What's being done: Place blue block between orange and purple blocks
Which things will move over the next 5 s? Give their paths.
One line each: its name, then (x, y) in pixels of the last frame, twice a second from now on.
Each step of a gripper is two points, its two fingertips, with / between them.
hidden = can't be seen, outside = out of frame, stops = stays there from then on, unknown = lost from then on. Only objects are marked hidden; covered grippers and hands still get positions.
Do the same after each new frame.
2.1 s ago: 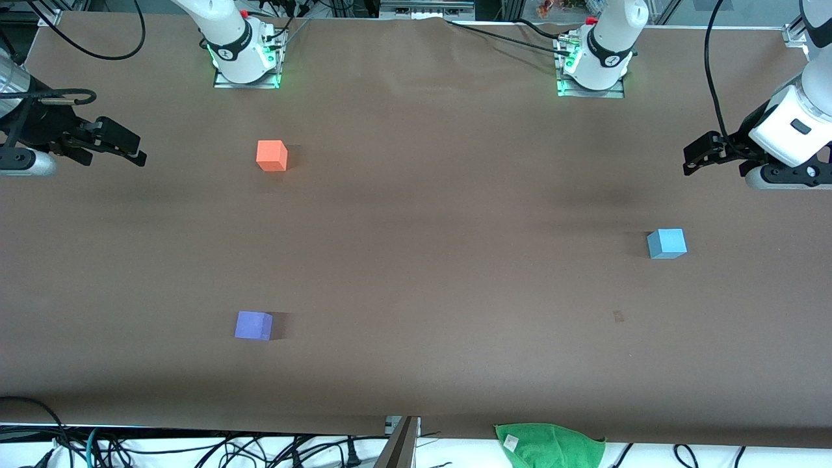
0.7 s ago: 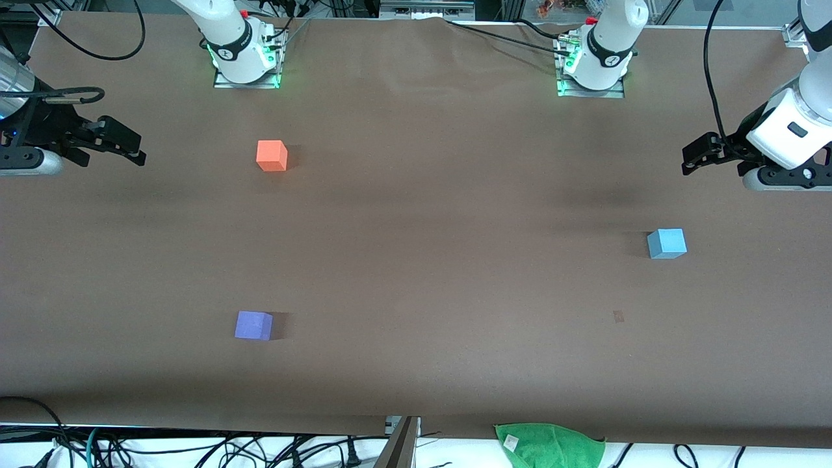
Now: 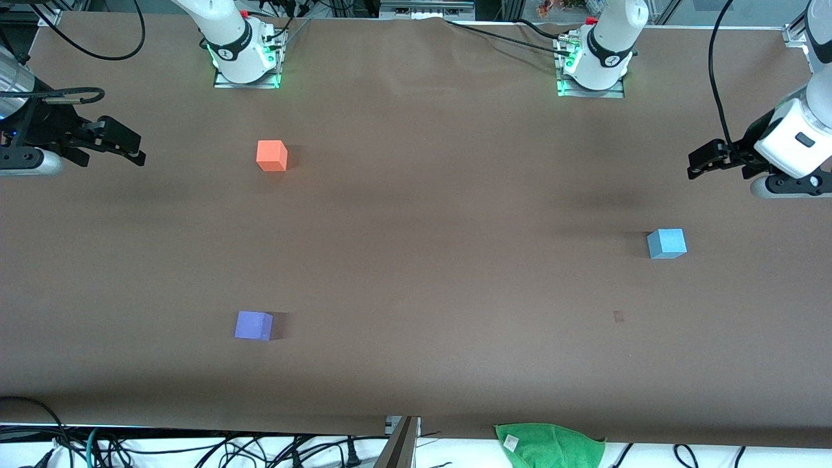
light blue block: (667, 243) (667, 243) (667, 243) (667, 243) (667, 243) (666, 244) (674, 246) (694, 247) hidden hidden hidden
robot's left gripper: (691, 174)/(741, 173) (700, 194)/(747, 190) (675, 233)/(715, 232) (669, 240)/(705, 241) (657, 241)/(692, 241) (649, 245)/(683, 245) (658, 250)/(680, 251) (676, 241)/(700, 244) (536, 211)/(559, 218) (422, 202)/(442, 204) (402, 210)/(428, 210)

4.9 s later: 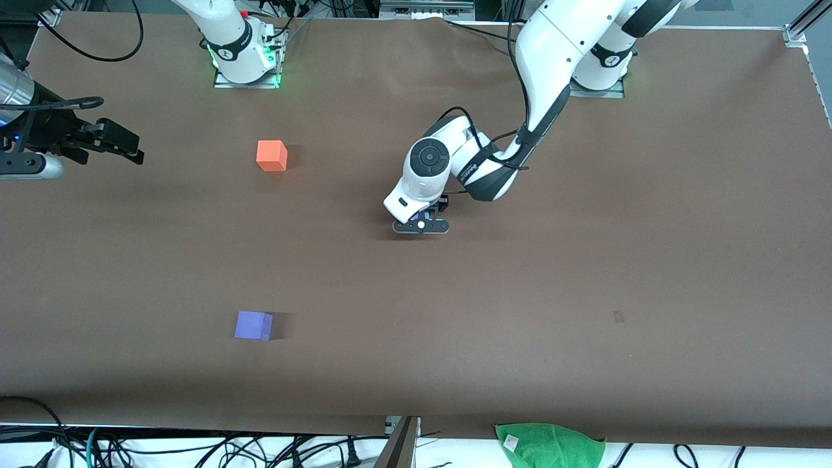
light blue block: hidden (416, 211) (416, 211) (416, 211) (416, 211) (416, 211) (416, 211) (416, 211) (411, 214) (349, 229) (284, 237)
robot's left gripper: (404, 209)/(427, 210) (416, 206)/(454, 201) (508, 214)/(550, 202) (607, 217)/(654, 213) (652, 181)/(703, 187) (664, 169)/(716, 174) stops
robot's right gripper: (89, 159)/(140, 159) (90, 156)/(140, 156) (98, 170)/(150, 168) (130, 177)/(182, 172) (177, 199)/(222, 195) (294, 197)/(335, 197) (387, 210)/(421, 218) (403, 206)/(435, 214) (404, 208)/(432, 214) (346, 225)/(368, 231) (254, 237)/(277, 237)

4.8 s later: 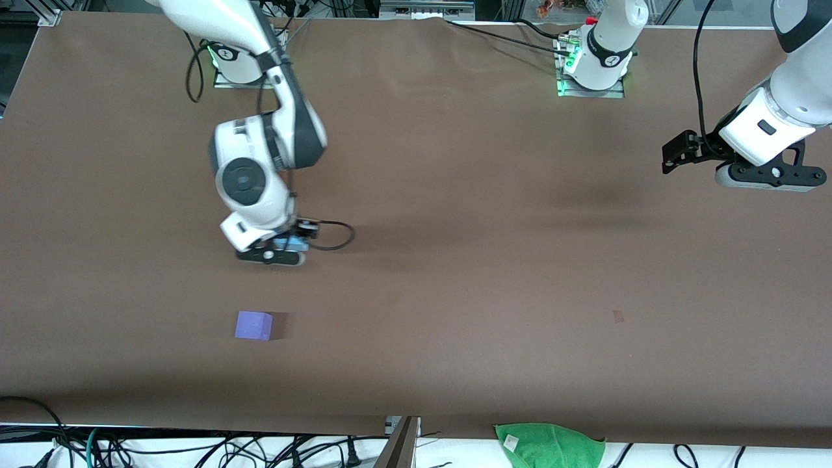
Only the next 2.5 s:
light blue block: (291, 239) (273, 235) (263, 231) stops
robot's right gripper: (280, 234)/(303, 237) (247, 237)/(267, 235) (254, 232)/(274, 230) (245, 234)/(279, 231) (185, 228)/(227, 221) (115, 199)/(164, 194)

